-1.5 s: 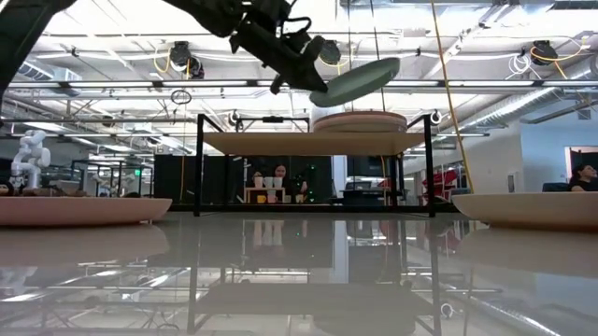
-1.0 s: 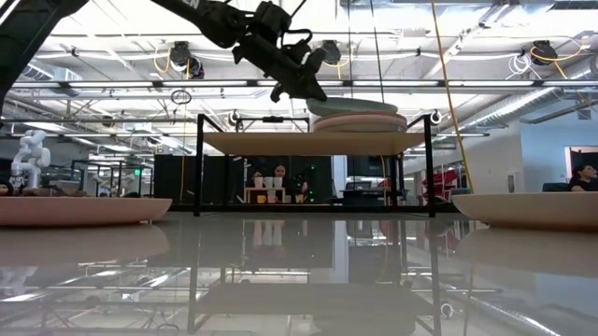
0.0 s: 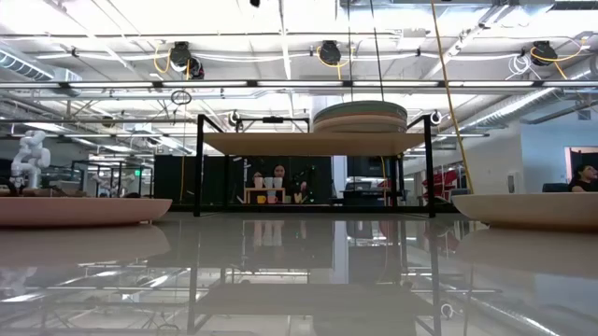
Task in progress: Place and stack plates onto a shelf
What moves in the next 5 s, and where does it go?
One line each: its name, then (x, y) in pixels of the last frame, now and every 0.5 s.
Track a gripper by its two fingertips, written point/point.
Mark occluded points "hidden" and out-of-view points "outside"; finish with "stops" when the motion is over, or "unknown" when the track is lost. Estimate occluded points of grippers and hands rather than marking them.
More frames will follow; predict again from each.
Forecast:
beige plate: (555, 210) (555, 210) (555, 210) (555, 210) (555, 210) (555, 210) (555, 210) (555, 210) (555, 210) (548, 208) (450, 139)
robot's left gripper: outside (351, 61)/(358, 57) (362, 71)/(373, 69) (348, 96)/(359, 94) (343, 80)/(353, 78) (260, 8)/(268, 2) (202, 32)/(206, 22) (200, 32)/(205, 23) (200, 28)/(204, 17) stops
robot's right gripper: outside outside outside outside outside outside outside (443, 16)/(434, 30) (508, 157)/(497, 163) (517, 206)/(509, 208) (496, 179)/(495, 179)

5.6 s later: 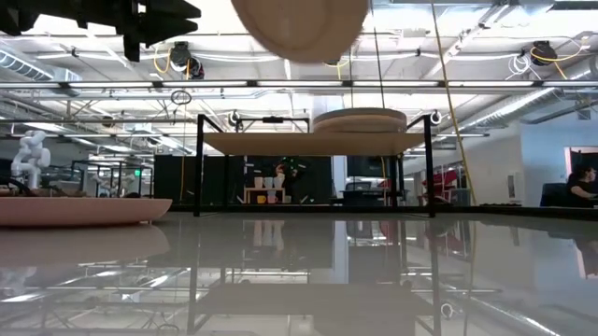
beige plate: (300, 10) (265, 33) (249, 92) (263, 112) (267, 115) (265, 118) (265, 124) stops
robot's left gripper: (199, 25)/(201, 13) (199, 21)/(201, 10) (199, 21)/(201, 10) (199, 21)/(201, 10) (198, 19)/(201, 8) (198, 19)/(201, 8) (198, 19)/(201, 8) (199, 24)/(201, 13) (200, 33)/(202, 23) (197, 59)/(196, 48) (191, 113)/(194, 107)
robot's right gripper: outside (272, 5)/(272, 5) (258, 79)/(258, 79) (270, 109)/(270, 109) (272, 110)/(272, 110) (270, 107)/(269, 107) (267, 103)/(267, 103) (265, 47)/(265, 48) (291, 3)/(290, 5) (345, 16)/(343, 17) outside

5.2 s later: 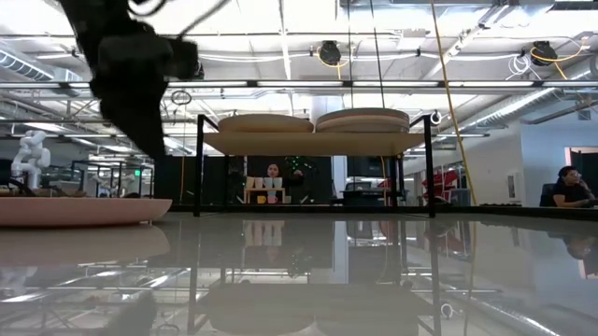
light pink plate: (67, 211) (65, 211) (60, 211) (98, 209) (109, 122) (182, 81) (247, 88) (265, 103) (267, 111) (266, 116) (266, 118)
robot's left gripper: (158, 162)/(162, 158) (137, 199)/(144, 198) (129, 208)/(134, 209) (131, 206)/(131, 206) (144, 113)/(144, 113) (190, 71)/(190, 71) (252, 85)/(252, 85) (252, 99)/(252, 99) (249, 108)/(247, 109) (251, 107)/(250, 108) (254, 109)/(253, 110)

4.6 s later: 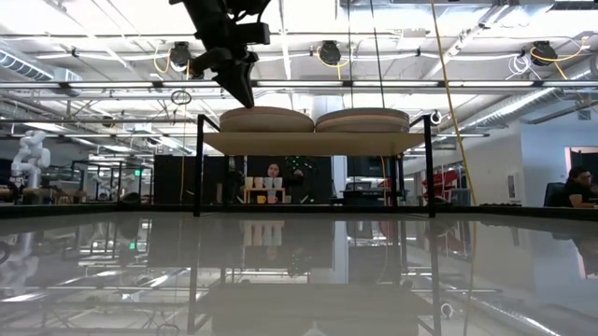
robot's left gripper: (252, 107)/(250, 108) (256, 111)/(254, 112) (255, 104)/(251, 107) (251, 39)/(250, 37) (248, 10)/(247, 2) (226, 4)/outside (224, 14)/(220, 1) (223, 29)/(219, 16) stops
robot's right gripper: outside outside outside outside outside outside (438, 13)/(436, 15) outside outside outside outside

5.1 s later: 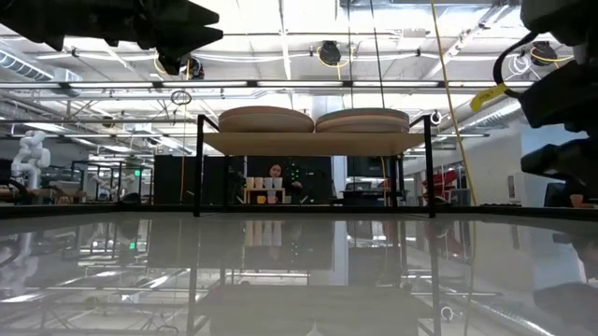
magenta plate: hidden hidden hidden (539, 105) (459, 76) (378, 47) (314, 22) (313, 18) (313, 14) (301, 18) (286, 23)
robot's left gripper: (223, 33)/(218, 19) (223, 34)/(218, 19) (235, 42)/(231, 28) (231, 31)/(227, 16) (228, 15)/outside outside outside outside outside outside outside
robot's right gripper: outside outside outside (478, 130)/(478, 130) (393, 72)/(393, 72) (349, 41)/(349, 41) (331, 47)/(331, 47) (327, 39)/(327, 39) (322, 32)/(322, 32) (315, 24)/(315, 24) (318, 34)/(318, 34)

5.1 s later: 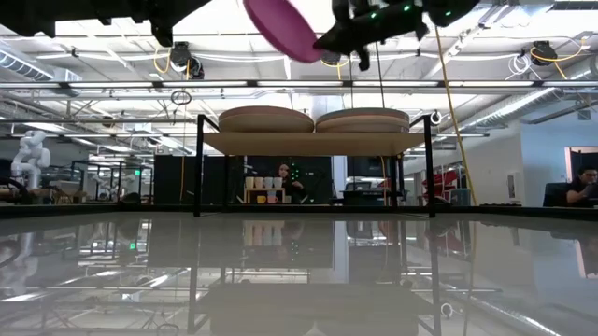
magenta plate: (283, 24) (277, 54) (272, 83) (266, 113) stops
robot's left gripper: outside (212, 1)/outside (212, 1)/outside (212, 2)/outside (212, 6)/outside (213, 23)/(208, 13) (210, 16)/(204, 6) (168, 56)/(149, 47) (47, 130)/(5, 118) outside outside
robot's right gripper: (313, 45)/(313, 45) (298, 93)/(298, 93) (298, 109)/(299, 109) (294, 105)/(298, 109) (305, 7)/(308, 16) outside (384, 4)/(379, 15) (387, 2)/(381, 13) (388, 4)/(382, 16) (389, 10)/(382, 24) (390, 4)/(383, 19)

